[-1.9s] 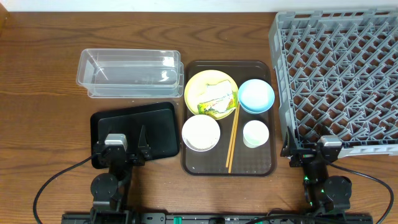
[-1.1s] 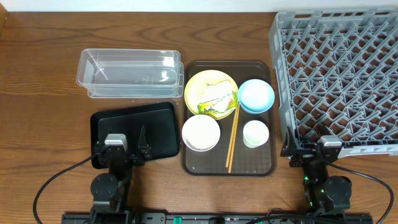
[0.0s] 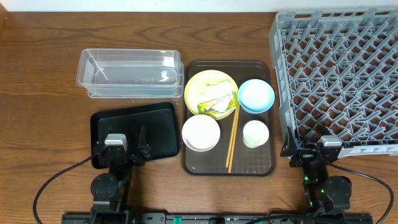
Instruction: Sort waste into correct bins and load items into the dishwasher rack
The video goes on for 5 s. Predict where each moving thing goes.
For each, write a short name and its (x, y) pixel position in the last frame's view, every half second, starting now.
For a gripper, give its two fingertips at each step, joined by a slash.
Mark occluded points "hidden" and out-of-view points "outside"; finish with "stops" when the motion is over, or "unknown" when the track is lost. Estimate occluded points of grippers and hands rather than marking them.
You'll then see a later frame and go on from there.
green and orange snack wrapper: (218, 104) (218, 104) (218, 104) (218, 104) (218, 104) (218, 104) (218, 104) (218, 104) (217, 100) (165, 70) hidden
left gripper: (108, 127)/(144, 126) (108, 128)/(144, 127) (108, 129)/(144, 129) (108, 133)/(145, 133) (112, 132)/(148, 132) (132, 102)/(168, 105) (199, 89)/(221, 106) (205, 95)/(224, 112) (211, 100)/(216, 105) (159, 73)/(163, 74) (139, 73)/(164, 76)

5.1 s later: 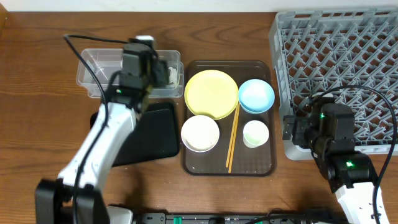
pale pink bowl: (200, 134) (200, 134) (200, 134) (186, 133) (171, 132) (160, 131) (162, 124) (162, 125) stops
rice and food scraps: (200, 134) (200, 134) hidden hidden hidden (148, 140) stops
left gripper: (137, 74)/(167, 78) (196, 122)/(215, 137) (208, 134)/(221, 148) (191, 130)/(201, 140) (174, 126)/(180, 132) (159, 122)/(162, 124) (151, 121)/(153, 116) (153, 126)/(155, 121) (162, 122)/(169, 114) (166, 123)/(177, 122) (169, 124)/(175, 125)

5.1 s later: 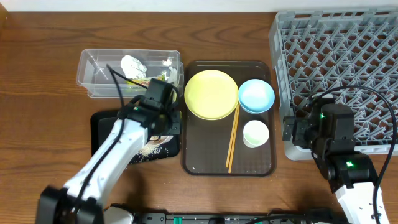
pale pink bowl: (159, 127) (156, 118) (155, 120) (154, 128) (152, 124) (148, 110) (168, 101) (189, 92) (202, 87) (204, 87) (207, 87)
left gripper: (169, 124)/(175, 126) (163, 116)/(168, 113) (149, 118)/(152, 115) (144, 119)/(147, 116) (141, 115)/(144, 111) (141, 106)/(144, 103) (168, 103)/(172, 101) (195, 99)/(200, 99) (215, 101)/(220, 103) (223, 112)/(228, 114) (232, 123)/(236, 126)

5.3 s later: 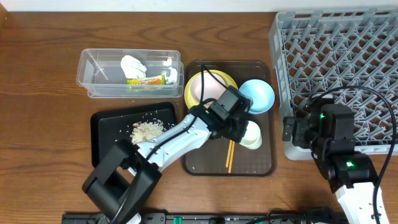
white cup: (249, 135) (225, 82) (226, 78) (235, 86) (242, 92) (253, 87) (289, 83) hidden (345, 118) (340, 117) hidden
left gripper: (237, 129)/(241, 133) (212, 84)/(216, 83) (212, 81)/(216, 79) (219, 89)/(223, 86) (223, 94)/(227, 93) (202, 89)/(212, 99) (151, 84)/(163, 92) (143, 86)/(154, 94) (141, 86)/(152, 95) (135, 95)/(145, 110) (125, 106)/(133, 122)
right gripper: (284, 128)/(320, 129) (255, 115)/(281, 106) (246, 111)/(267, 96) (242, 110)/(259, 89) (240, 107)/(253, 84) (251, 98)/(263, 82) (291, 96)/(306, 81) (333, 113)/(346, 100) (335, 120)/(351, 108) (325, 114)/(347, 107) (289, 94)/(315, 91)

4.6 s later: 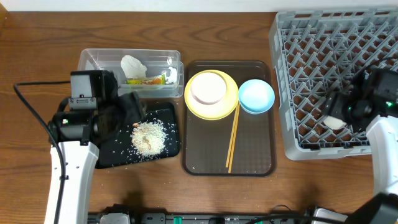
light blue bowl: (256, 96) (256, 96) (256, 96) (266, 78) (276, 59) (301, 32) (325, 15) (317, 24) (313, 24) (312, 24) (306, 26)
left gripper: (134, 97)/(144, 113) (123, 108)/(130, 124) stops
right gripper: (323, 113)/(346, 107) (280, 89)/(308, 87) (257, 94)/(277, 94) (268, 81)/(282, 81) (279, 69)/(287, 69) (303, 46)/(308, 46) (323, 26)/(328, 27) (313, 32)/(318, 33) (309, 32)/(314, 33) (308, 32)/(313, 33) (300, 34)/(309, 34)

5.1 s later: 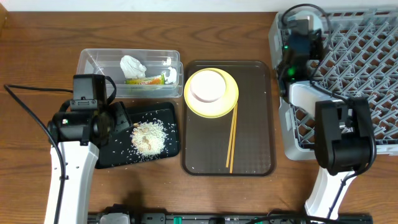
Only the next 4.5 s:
pale pink bowl: (208, 86) (208, 86) (208, 86) (208, 88) (254, 68) (331, 28) (365, 16) (351, 21) (348, 18) (342, 19)
light blue bowl: (305, 26) (300, 35) (295, 44) stops
right gripper: (298, 34)/(308, 35) (273, 54)/(288, 54) (247, 74)/(268, 72) (220, 90)/(236, 87) (262, 72)/(273, 71) (336, 36)/(342, 37) (361, 25)/(366, 26) (345, 28)/(350, 29) (342, 26)/(347, 27) (337, 27)/(342, 28)

